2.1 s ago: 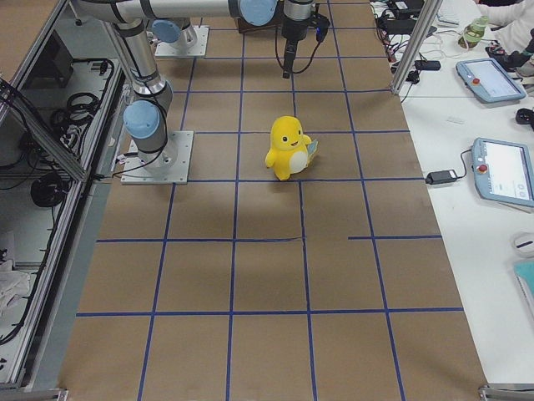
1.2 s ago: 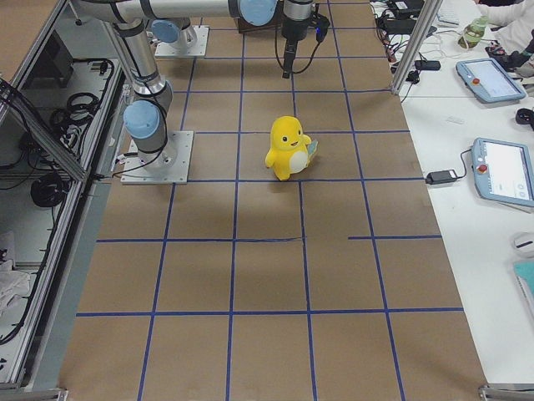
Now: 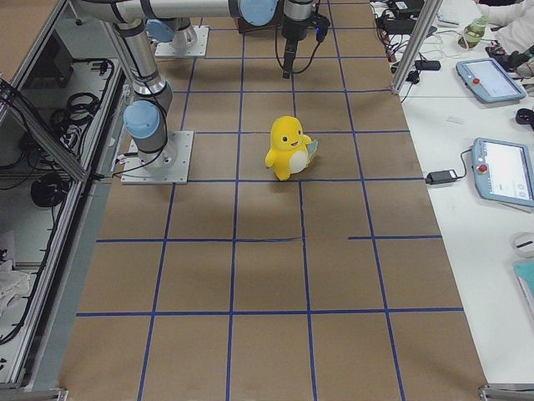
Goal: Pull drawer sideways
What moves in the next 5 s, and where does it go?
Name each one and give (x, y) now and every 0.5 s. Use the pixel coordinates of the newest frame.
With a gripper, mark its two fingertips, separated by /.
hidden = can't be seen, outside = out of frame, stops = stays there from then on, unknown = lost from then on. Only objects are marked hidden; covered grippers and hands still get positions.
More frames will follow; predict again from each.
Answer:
robot's left gripper: (286, 6)/(283, 24) (284, 0)/(280, 20) outside/(278, 17) outside/(275, 16) outside/(275, 13) outside/(273, 9) outside/(272, 5) outside/(273, 2) stops

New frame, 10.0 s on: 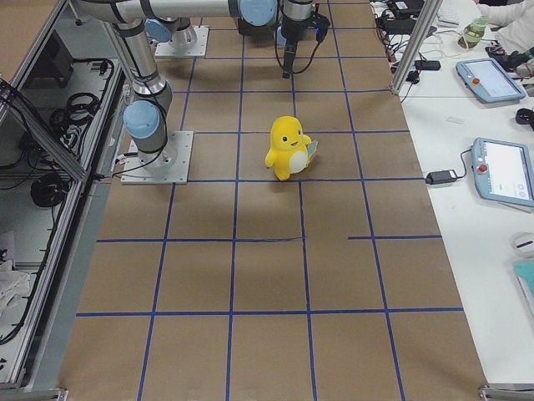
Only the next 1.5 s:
robot's left gripper: (284, 5)/(278, 13) (283, 2)/(277, 21) outside/(279, 12) outside

